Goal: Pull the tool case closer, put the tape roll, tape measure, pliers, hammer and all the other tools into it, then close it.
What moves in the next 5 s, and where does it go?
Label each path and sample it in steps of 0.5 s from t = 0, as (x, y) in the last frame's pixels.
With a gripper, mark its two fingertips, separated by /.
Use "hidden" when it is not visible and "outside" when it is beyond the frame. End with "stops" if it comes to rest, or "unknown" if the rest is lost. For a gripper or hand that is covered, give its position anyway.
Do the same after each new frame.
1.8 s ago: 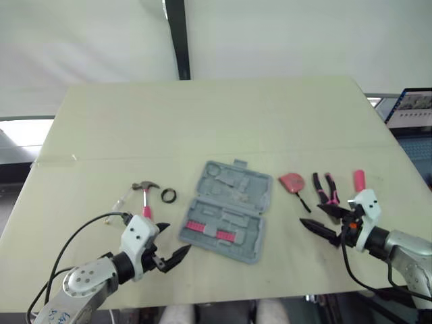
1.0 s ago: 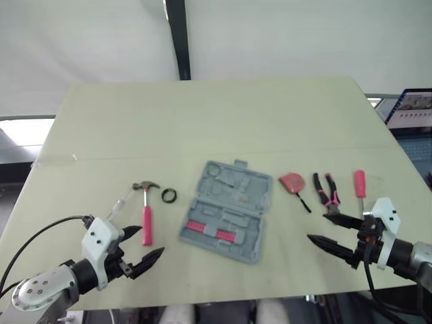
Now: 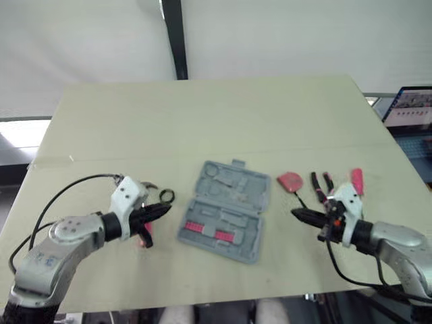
grey tool case: (225, 211) (225, 211) (225, 211) (225, 211) (225, 213) (229, 226) (233, 244) (234, 258) (237, 262) stops
left gripper: (170, 205)/(171, 207) (179, 200)/(180, 203) (188, 197)/(188, 199) (194, 194)/(194, 196) (197, 197)/(197, 199) (198, 212)/(198, 214) (198, 233)/(198, 235) (197, 248)/(197, 250) (199, 253)/(199, 255) stops
right gripper: (292, 210)/(291, 212) (283, 213)/(282, 215) (275, 214)/(274, 216) (269, 213)/(269, 215) (263, 215)/(262, 217) (263, 225)/(263, 226) (267, 240)/(267, 241) (268, 251)/(268, 253) (271, 254)/(271, 255) stops

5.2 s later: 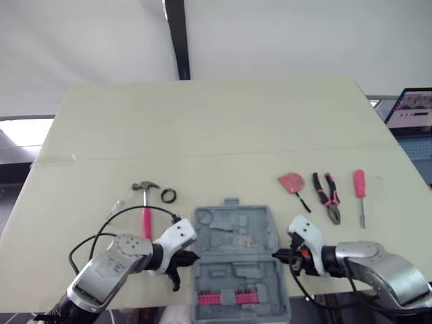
left gripper: (200, 257)/(200, 259) (194, 259)/(194, 261) (171, 263)/(171, 265) (136, 267)/(138, 269) (124, 273)/(137, 290) (122, 273)/(142, 303) (134, 250)/(148, 279) (143, 197)/(148, 230) (165, 185)/(170, 209) (170, 187)/(174, 212) (172, 189)/(176, 213)
right gripper: (272, 254)/(272, 256) (276, 248)/(276, 250) (294, 247)/(294, 249) (321, 250)/(320, 252) (327, 248)/(321, 259) (323, 235)/(310, 261) (306, 209)/(290, 240) (302, 198)/(287, 226) (308, 199)/(293, 227) (313, 201)/(298, 228) (318, 201)/(302, 229)

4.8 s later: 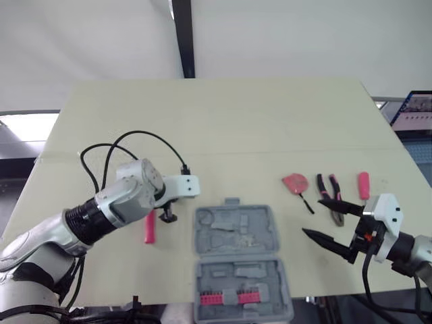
black tape roll: (170, 196) (173, 196) (175, 203) (161, 192) (184, 201) (203, 209) (201, 214) (200, 217) stops
left gripper: (171, 188)/(175, 214) (173, 190)/(177, 213) (175, 199)/(175, 207) (161, 189)/(161, 196) (186, 201)/(186, 207) (206, 210)/(206, 217) (205, 213)/(204, 220) (205, 215)/(203, 222) (204, 209)/(206, 223) (204, 205)/(208, 220) (206, 210)/(208, 219)
right gripper: (317, 201)/(302, 229) (318, 201)/(302, 228) (319, 200)/(302, 227) (311, 197)/(294, 225) (309, 199)/(292, 226) (308, 202)/(292, 229) (312, 208)/(294, 234) (315, 209)/(298, 235) (317, 207)/(299, 234) (317, 204)/(299, 231) (317, 202)/(298, 229)

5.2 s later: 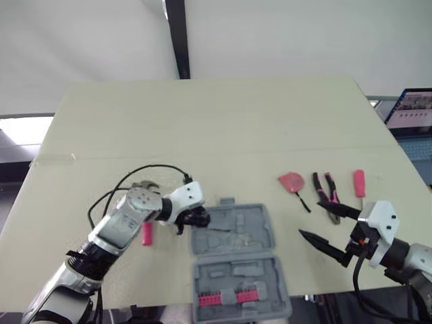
pink tape measure: (292, 183) (292, 183) (292, 183) (292, 183) (292, 183) (292, 183) (292, 183) (292, 183) (292, 183) (292, 183) (294, 197)
left gripper: (207, 213)/(207, 220) (206, 216)/(206, 222) (205, 218)/(206, 224) (202, 220)/(204, 228) (196, 220)/(201, 235) (190, 220)/(199, 241) (184, 220)/(196, 248) (178, 219)/(193, 254) (176, 221)/(193, 254) (178, 218)/(195, 251) (183, 221)/(199, 255)
right gripper: (317, 202)/(298, 229) (317, 202)/(299, 229) (317, 201)/(299, 228) (317, 201)/(299, 226) (317, 201)/(298, 223) (317, 201)/(296, 220) (317, 201)/(295, 217) (317, 201)/(294, 214) (307, 189)/(288, 201) (302, 192)/(295, 197) (302, 211)/(297, 213)

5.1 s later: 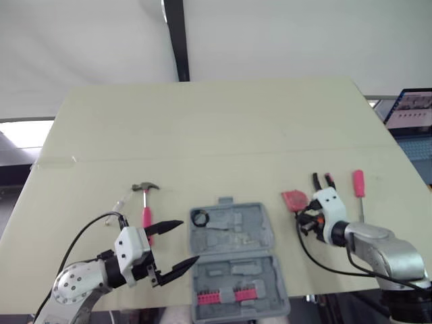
pink tape measure: (295, 201) (299, 234) (300, 248) (300, 248) (300, 248) (300, 248) (299, 246) (298, 235) (297, 224) (289, 216) (272, 213)
left gripper: (184, 221)/(200, 256) (188, 229)/(199, 265) (191, 229)/(202, 267) (191, 229)/(203, 266) (192, 232)/(204, 271) (192, 233)/(203, 274) (190, 234)/(201, 276) (186, 230)/(199, 271) (182, 227)/(196, 265) (178, 224)/(193, 261) (175, 225)/(191, 260)
right gripper: (302, 215)/(297, 217) (306, 250)/(301, 252) (308, 259)/(300, 266) (317, 247)/(297, 269) (334, 245)/(318, 266) (314, 236)/(312, 263) (298, 227)/(306, 258) (296, 218)/(303, 247) (294, 210)/(300, 237) (287, 204)/(292, 229) (270, 202)/(276, 225)

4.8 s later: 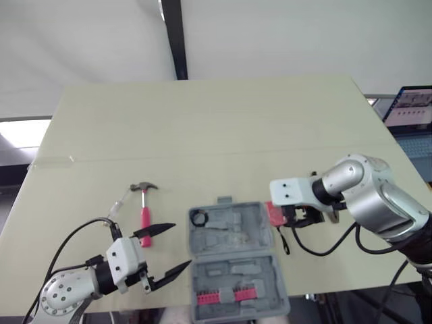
pink tape measure: (279, 213) (261, 213) (255, 213) (252, 215) (249, 216) (247, 215) (249, 215) stops
left gripper: (176, 224)/(192, 260) (173, 225)/(190, 261) (173, 227)/(190, 263) (174, 228)/(191, 263) (175, 228)/(192, 263) (176, 225)/(193, 260) (176, 225)/(192, 260) (174, 225)/(191, 261) (174, 225)/(190, 261) (173, 225)/(189, 261) (161, 219)/(180, 250)
right gripper: (277, 202)/(283, 225) (259, 202)/(265, 225) (253, 202)/(259, 224) (250, 200)/(255, 226) (246, 199)/(252, 227) (255, 198)/(257, 213) (251, 202)/(252, 219) (252, 205)/(253, 220) (251, 206)/(253, 221) (250, 207)/(251, 223) (275, 203)/(272, 217)

